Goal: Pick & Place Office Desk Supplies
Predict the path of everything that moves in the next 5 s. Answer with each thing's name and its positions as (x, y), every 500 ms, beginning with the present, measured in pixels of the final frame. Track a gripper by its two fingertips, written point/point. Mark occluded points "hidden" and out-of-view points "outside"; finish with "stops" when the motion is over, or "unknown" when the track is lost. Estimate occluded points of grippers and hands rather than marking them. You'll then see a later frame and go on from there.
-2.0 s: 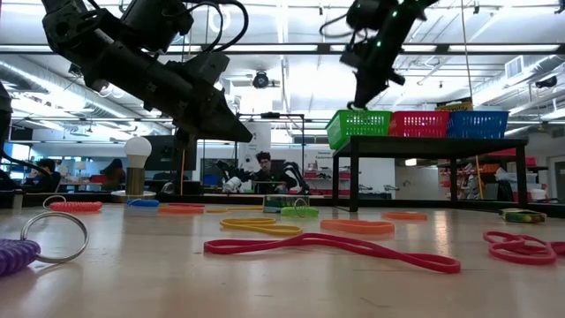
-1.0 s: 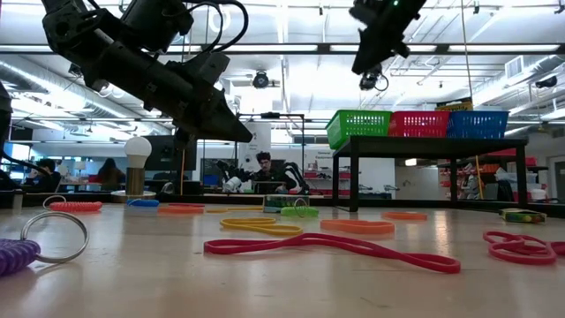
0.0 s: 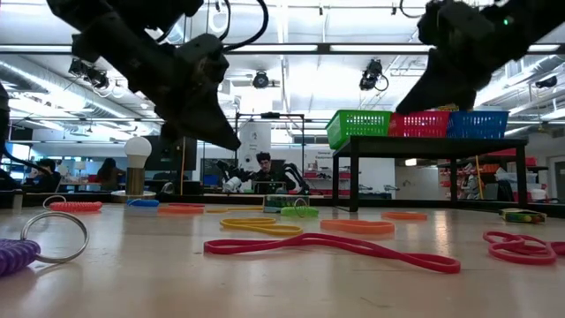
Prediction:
yellow rubber band: (261, 227) (261, 227) (261, 227) (261, 227) (261, 227) (261, 227) (261, 227) (267, 208) (276, 199) (279, 197) (281, 196)
robot's left gripper: (238, 148)/(239, 148) (234, 183)/(235, 182) (241, 196)/(248, 193) (231, 208)/(237, 205) (196, 210)/(223, 207) (213, 217)/(240, 213) (225, 227)/(226, 227) (259, 179)/(260, 179) (279, 172)/(279, 172) (294, 159)/(294, 159) (299, 152)/(299, 152)
robot's right gripper: (397, 113)/(397, 114) (400, 135)/(401, 136) (400, 134)/(400, 135) (400, 136)/(400, 137) (397, 139)/(397, 140) (397, 139)/(398, 140) (396, 139)/(397, 139) (396, 138)/(397, 139) (382, 112)/(383, 114) (352, 124)/(353, 132) (313, 166)/(315, 167)

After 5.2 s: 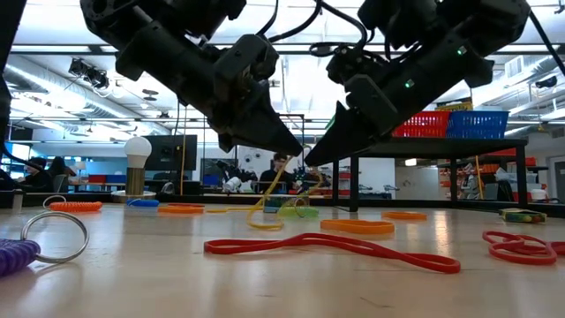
yellow rubber band: (282, 195) (289, 188) (299, 173) (328, 138) (357, 102) (380, 74) hidden hidden hidden hidden hidden
robot's left gripper: (299, 152)/(299, 152) (298, 152)/(299, 151) (282, 110)/(285, 103) (282, 100)/(283, 99) (269, 99)/(269, 98) (268, 102)/(268, 101) (268, 103)/(268, 102) (268, 103)/(268, 102) (266, 109)/(267, 108) (258, 133)/(258, 132) (252, 148)/(253, 147)
robot's right gripper: (305, 164)/(308, 164) (305, 165)/(306, 165) (317, 118)/(317, 118) (344, 51)/(344, 51) (368, 10)/(368, 10) (400, 52)/(400, 52) (415, 108)/(417, 108) (403, 89)/(413, 88) (373, 53)/(374, 54) (348, 25)/(348, 26) (346, 27)/(346, 28)

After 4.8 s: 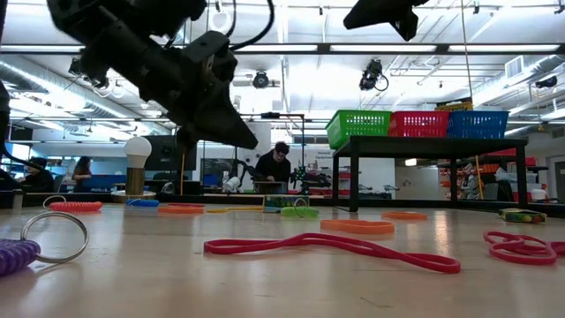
robot's left gripper: (256, 146)/(256, 145) (249, 149)/(253, 146) (245, 167)/(252, 161) (246, 166)/(253, 161) (248, 163)/(255, 158) (254, 159)/(259, 154) (262, 158)/(264, 157) (281, 168)/(284, 171) (288, 186)/(290, 192) (283, 199)/(285, 204) (282, 191)/(282, 191)
robot's right gripper: (345, 25)/(345, 26) (355, 43)/(355, 44) (363, 56)/(363, 57) (375, 75)/(375, 75) (437, 124)/(437, 124) (525, 166)/(520, 166) (497, 156)/(490, 160) (489, 160)/(483, 163) (484, 158)/(479, 161) (483, 157)/(477, 160) (474, 150)/(469, 154)

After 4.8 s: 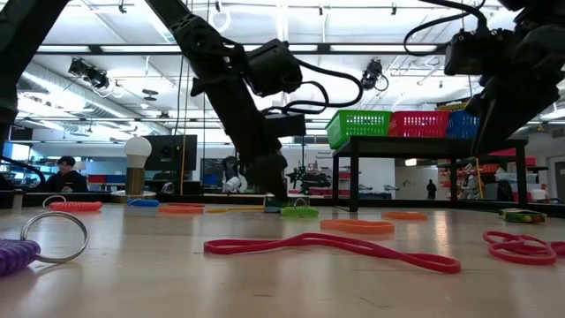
yellow and green Crayola crayon box: (286, 204) (293, 184) (303, 161) (320, 134) (336, 114) (347, 124) (345, 124) (346, 124) (348, 119) (348, 116) (344, 107)
robot's left gripper: (283, 198)/(284, 198) (287, 166)/(287, 166) (312, 123)/(312, 123) (332, 89)/(332, 89) (331, 84)/(331, 84) (337, 92)/(337, 92) (335, 95)/(335, 95) (337, 94)/(337, 94) (343, 81)/(343, 81) (345, 73)/(345, 73) (349, 72)/(351, 67)
robot's right gripper: (480, 155)/(475, 158) (454, 139)/(452, 145) (433, 118)/(434, 125) (439, 90)/(439, 100) (434, 69)/(435, 79) (437, 77)/(437, 86) (402, 81)/(405, 99) (359, 89)/(376, 111) (337, 87)/(358, 109) (336, 83)/(356, 103) (341, 82)/(355, 97)

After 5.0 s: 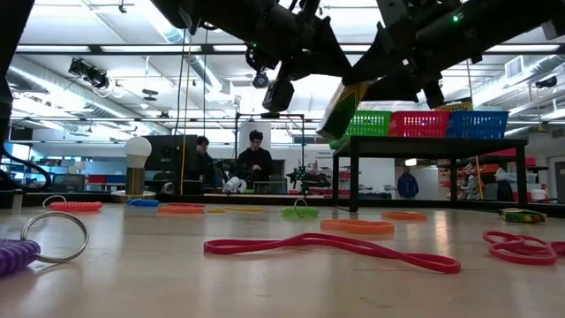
yellow and green Crayola crayon box: (344, 107) (352, 103) (370, 109) (380, 122) (375, 143) (371, 165) (370, 175) stops
robot's left gripper: (349, 72)/(351, 67) (358, 64)/(367, 41) (334, 28)/(343, 5) (319, 16)/(319, 15) (293, 72)/(293, 70) (287, 90)/(288, 89) (285, 91)/(285, 91) (285, 90)/(285, 90) (284, 88)/(284, 87) (285, 79)/(285, 79) (268, 71)/(268, 70)
robot's right gripper: (341, 82)/(355, 97) (346, 83)/(354, 93) (350, 82)/(356, 90) (386, 114)/(387, 120) (369, 146)/(370, 150) (358, 157)/(359, 160) (359, 160)/(359, 162) (372, 178)/(371, 180) (377, 178)/(374, 178) (379, 128)/(377, 136) (376, 90)/(377, 105)

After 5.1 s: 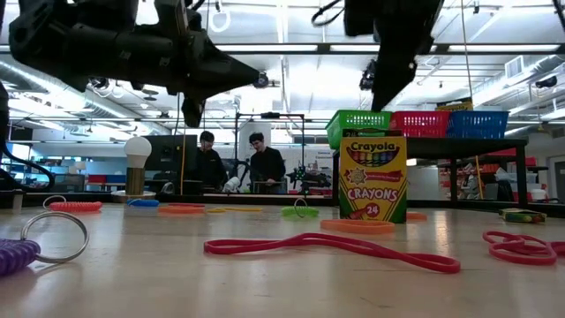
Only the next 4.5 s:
yellow and green Crayola crayon box: (373, 178) (373, 178) (373, 178) (405, 83) (411, 46) (430, 56) (455, 77) (468, 95) (460, 106) (464, 114)
robot's left gripper: (259, 76)/(259, 75) (257, 82)/(257, 81) (256, 86)/(257, 85) stops
robot's right gripper: (375, 96)/(375, 112) (369, 145)/(368, 151) (375, 159)/(373, 162) (406, 71)/(402, 76) (412, 36)/(415, 39) (423, 50)/(428, 53) (463, 66)/(465, 68) (467, 86)/(469, 87) (459, 100)/(462, 99) (457, 102)/(462, 99)

